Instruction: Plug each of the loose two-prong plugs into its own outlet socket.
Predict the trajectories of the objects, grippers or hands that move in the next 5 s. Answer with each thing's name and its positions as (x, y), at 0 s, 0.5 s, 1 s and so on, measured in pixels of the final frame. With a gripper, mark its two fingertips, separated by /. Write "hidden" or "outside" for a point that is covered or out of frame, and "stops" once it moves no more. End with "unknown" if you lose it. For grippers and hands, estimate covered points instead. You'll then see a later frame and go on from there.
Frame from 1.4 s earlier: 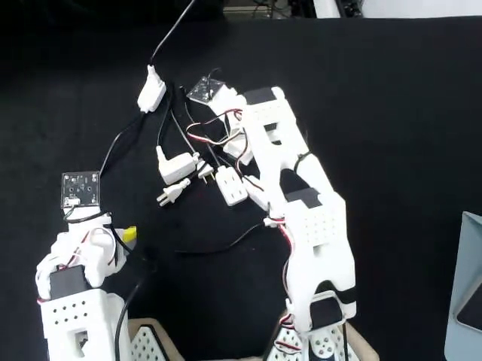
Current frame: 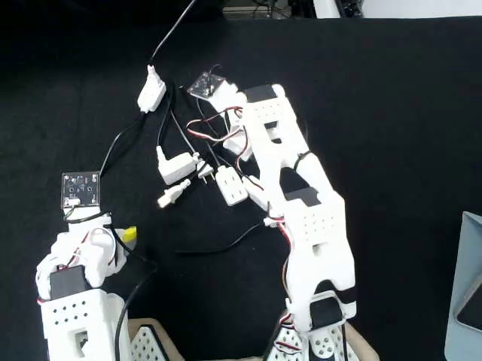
white two-prong plug: hidden hidden hidden hidden hidden hidden (211, 214) (183, 223) (190, 221) (196, 219) (218, 209)
left gripper: (135, 228)/(102, 226) (135, 228)/(102, 226) (135, 229)/(102, 226) (136, 229)/(102, 226) (136, 229)/(102, 226) (136, 229)/(102, 226) (123, 192)/(81, 196) (165, 185)/(123, 185) (175, 193)/(131, 187) (186, 201)/(140, 188) (177, 196)/(131, 184)
right gripper: (231, 150)/(241, 144) (233, 169)/(243, 162) (236, 189)/(246, 181) (238, 208)/(248, 200) (243, 211)/(253, 203) (248, 214)/(258, 206) (209, 222)/(218, 212) (184, 232)/(192, 222) (189, 230)/(198, 219) (195, 227)/(204, 216) (215, 216)/(225, 207)

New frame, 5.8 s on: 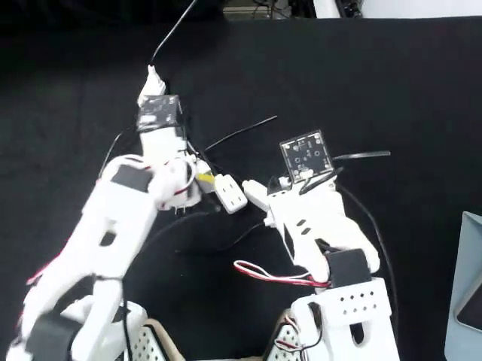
white two-prong plug: (285, 183) (294, 186) (294, 186) (294, 186) (294, 186) (289, 188) (255, 201) (196, 214) (169, 209) (165, 205) (165, 205)
white outlet socket: (229, 193) (229, 193) (222, 200) (205, 208) (188, 216) (173, 223) (174, 220) (174, 220) (174, 220) hidden hidden
white two-prong plug: (182, 197) (182, 197) (182, 197) hidden hidden hidden (160, 204) stops
white outlet socket: (260, 194) (261, 196) (268, 179) stops
left gripper: (214, 179)/(178, 171) (235, 168)/(201, 167) (236, 173)/(197, 193) (221, 196)/(190, 196) (204, 219)/(181, 202) (180, 229)/(159, 208) (151, 210)/(123, 196) (110, 208)/(76, 210) (100, 210)/(68, 216) stops
right gripper: (281, 190)/(293, 185) (290, 191)/(302, 187) (290, 191)/(302, 187) (290, 191)/(302, 187) (290, 191)/(302, 187) (285, 193)/(297, 188) (251, 206)/(262, 199) (194, 220)/(203, 211) (166, 216)/(174, 206) stops

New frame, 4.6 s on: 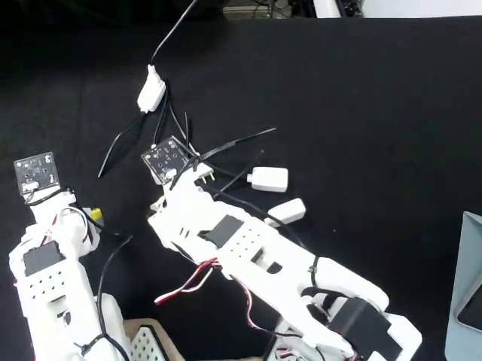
white two-prong plug: (165, 205) (165, 205) (164, 207) (159, 211) (157, 214) (156, 214) (157, 214) hidden (181, 116) (166, 95) (172, 86)
right gripper: (163, 213)/(172, 203) (163, 214)/(172, 204) (163, 215)/(171, 205) (158, 219)/(166, 209) (157, 222)/(164, 212) (157, 223)/(164, 212) (162, 215)/(169, 205) (183, 169)/(192, 160) (178, 123)/(188, 115) (164, 102)/(175, 94) (168, 96)/(184, 87)

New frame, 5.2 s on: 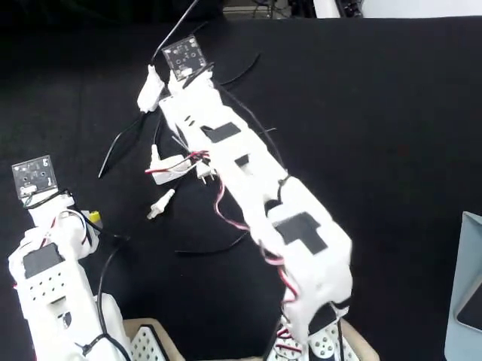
white two-prong plug: (203, 168) (203, 168) (203, 168) hidden hidden hidden (201, 173) (215, 189) (231, 224) (221, 233) hidden
white socket with plug inserted: (169, 168) (169, 168) (169, 168) (169, 168) (169, 168) (169, 168) (166, 164) (157, 167) (164, 169) (172, 169) (172, 169)
right gripper: (169, 93)/(188, 84) (202, 134)/(222, 123) (234, 175)/(257, 162) (205, 179)/(227, 165) (193, 164)/(214, 150) (185, 168)/(203, 155) (194, 164)/(201, 158) (205, 178)/(212, 172) (221, 212)/(228, 207) (212, 220)/(221, 214) (204, 229)/(218, 217)

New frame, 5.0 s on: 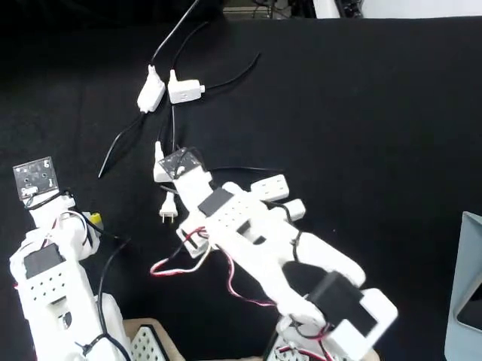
white two-prong plug: hidden hidden (226, 230) (232, 223) (234, 219) (231, 217) (231, 217) (233, 212) (226, 197) (198, 194) (184, 198)
white socket with plug inserted: (172, 169) (172, 169) (172, 169) (172, 169) (172, 169) (172, 169) (171, 170) (164, 169) (157, 167) (168, 167) (177, 167)
left gripper: (99, 214)/(67, 220) (99, 214)/(67, 220) (99, 214)/(67, 220) (99, 214)/(67, 220) (99, 214)/(67, 220) (99, 214)/(67, 220) (99, 214)/(67, 220) (99, 214)/(67, 220) (98, 208)/(64, 214) (101, 179)/(61, 185) (145, 171)/(103, 171)
right gripper: (204, 229)/(218, 217) (209, 226)/(225, 214) (214, 222)/(231, 210) (220, 217)/(234, 207) (223, 214)/(233, 207) (220, 212)/(229, 205) (221, 212)/(230, 206) (226, 211)/(235, 204) (223, 202)/(233, 194) (197, 204)/(207, 192) (183, 207)/(192, 195)

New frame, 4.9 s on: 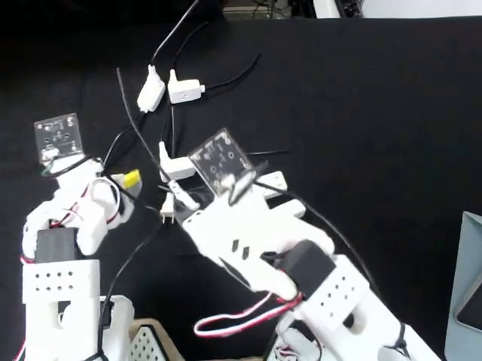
white two-prong plug: (185, 197) (182, 203) (184, 217) (198, 208) (240, 174) (261, 173) (277, 172) (279, 177) (280, 180) hidden hidden
white outlet socket: (267, 186) (267, 186) (267, 186) (267, 186) hidden hidden (266, 188) (265, 191) (263, 194) stops
left gripper: (138, 171)/(96, 171) (169, 173)/(127, 168) (184, 172)/(141, 166) (183, 183)/(143, 172) (172, 179)/(135, 174) (174, 182)/(138, 176) stops
right gripper: (183, 207)/(193, 195) (181, 212)/(191, 200) (181, 222)/(190, 210) (193, 213)/(203, 203) (235, 181)/(247, 174) (257, 179)/(269, 174) (274, 179)/(286, 175) (275, 183)/(287, 179) (276, 186)/(288, 182) stops

